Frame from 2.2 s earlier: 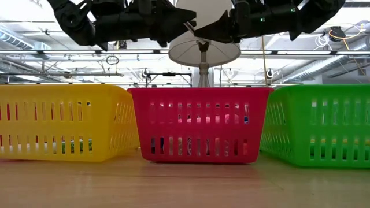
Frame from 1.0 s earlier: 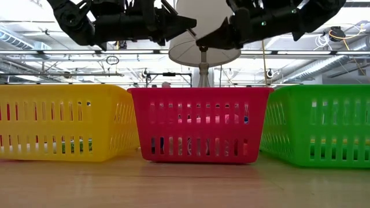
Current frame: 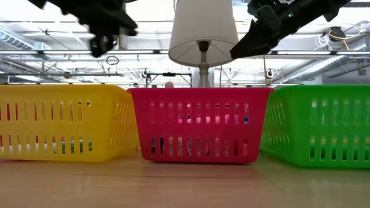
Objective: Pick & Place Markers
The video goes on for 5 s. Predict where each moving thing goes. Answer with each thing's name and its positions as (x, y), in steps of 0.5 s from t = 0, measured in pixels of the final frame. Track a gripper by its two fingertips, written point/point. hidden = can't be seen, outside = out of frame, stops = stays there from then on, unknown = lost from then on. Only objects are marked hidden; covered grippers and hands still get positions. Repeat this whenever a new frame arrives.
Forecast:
white marker with dark cap: (123, 25) (67, 110) hidden hidden hidden hidden hidden hidden hidden hidden hidden
robot's left gripper: (137, 33)/(137, 29) (97, 94)/(98, 90) (82, 93)/(82, 78) (92, 74)/(88, 44) (141, 9)/outside (151, 14)/(148, 7) (151, 38)/(149, 32) stops
robot's right gripper: (233, 50)/(234, 53) (233, 50)/(234, 53) (232, 48)/(233, 51) (232, 48)/(233, 51) (230, 50)/(232, 54) (216, 97)/(218, 97) (209, 125)/(211, 123) (208, 129)/(209, 127) (214, 133)/(214, 131) (221, 137)/(221, 136) (218, 122)/(218, 122)

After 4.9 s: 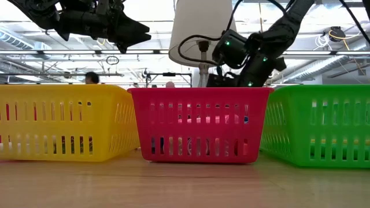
white marker with green cap: hidden (189, 39) (188, 27) (187, 19) (187, 18) (187, 17) (187, 17) (188, 14) (185, 15) (173, 22) (160, 29)
robot's left gripper: (151, 37)/(149, 30) (151, 37)/(149, 31) (159, 29)/(156, 22) (174, 25)/(172, 20) (182, 18)/(181, 12) (194, 7)/(193, 0) (194, 11)/(193, 4) (193, 10)/(193, 4) (194, 10)/(193, 6) (193, 11)/(193, 9) (190, 19)/(190, 18)
robot's right gripper: (220, 131)/(220, 130) (203, 77)/(204, 77) (199, 32)/(199, 33) (199, 31)/(199, 31) (199, 29)/(199, 29) (199, 29)/(199, 30) (199, 29)/(199, 29) (199, 25)/(199, 25) (199, 25)/(199, 25) (200, 28)/(200, 28) (206, 50)/(208, 50)

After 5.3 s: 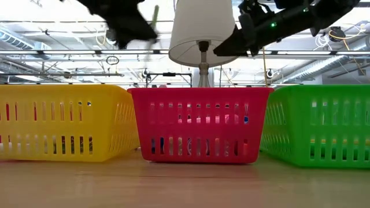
white marker with green cap: (152, 34) (101, 56) hidden hidden hidden hidden hidden hidden hidden hidden hidden
robot's left gripper: (159, 40)/(159, 37) (97, 57)/(97, 52) (95, 78)/(92, 59) (146, 20)/(136, 2) (159, 12)/(159, 2) (156, 34)/(158, 26) (157, 35)/(158, 27) (157, 35)/(158, 27) (157, 38)/(158, 29) stops
robot's right gripper: (217, 48)/(219, 50) (216, 48)/(219, 50) (216, 46)/(218, 49) (215, 50)/(218, 53) (201, 94)/(204, 94) (200, 128)/(202, 126) (203, 130)/(205, 128) (214, 137)/(214, 136) (212, 136)/(212, 136) (201, 104)/(201, 104) (207, 62)/(207, 62)

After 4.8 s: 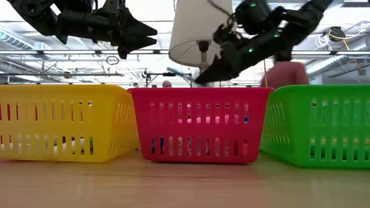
white marker with blue cap: (189, 79) (194, 61) (199, 44) (204, 27) (204, 27) (204, 27) (194, 25) (150, 18) (96, 10) hidden hidden
robot's left gripper: (157, 40)/(157, 32) (162, 33)/(161, 26) (177, 28)/(177, 20) (202, 20)/(204, 12) (203, 23)/(205, 16) (206, 25)/(207, 20) (206, 25)/(206, 24) (175, 31)/(175, 29) (123, 16)/(123, 10) (114, 79)/(117, 66) (77, 93)/(83, 81)
robot's right gripper: (201, 81)/(201, 81) (210, 44)/(211, 44) (210, 31)/(210, 32) (210, 31)/(210, 32) (210, 31)/(210, 31) (210, 31)/(210, 31) (211, 47)/(211, 48) (226, 48)/(229, 50) (228, 38)/(231, 41) stops

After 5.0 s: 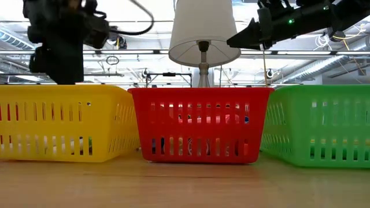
white marker with red cap: hidden hidden hidden hidden hidden hidden hidden (77, 68) (71, 55) (55, 46) (32, 37)
robot's left gripper: (77, 93)/(83, 81) (76, 90)/(88, 88) (67, 116)/(79, 118) (62, 134)/(76, 134) (53, 139)/(64, 139) (57, 136)/(60, 136) (66, 103)/(68, 103) (88, 70)/(90, 69) (81, 56)/(82, 54) (79, 51)/(79, 49) (66, 26)/(66, 21)
robot's right gripper: (229, 40)/(232, 42) (230, 18)/(234, 19) (231, 23)/(235, 24) (231, 21)/(235, 23) (231, 22)/(234, 24) (231, 23)/(234, 24) (232, 24)/(235, 26) (259, 31)/(260, 33) (284, 38)/(284, 42) (284, 56)/(282, 59) (285, 61)/(282, 66)

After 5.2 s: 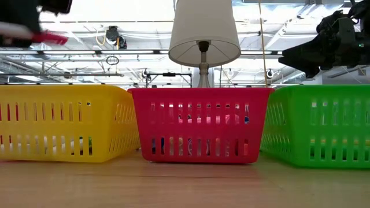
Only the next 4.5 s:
robot's left gripper: (39, 38)/(39, 33) (17, 92)/(20, 89) (26, 93)/(29, 89) (57, 84)/(62, 83) (63, 110)/(68, 110) (67, 124)/(72, 124) (62, 125)/(76, 125) (54, 137)/(68, 139) (50, 139)/(58, 140) (55, 140)/(57, 140)

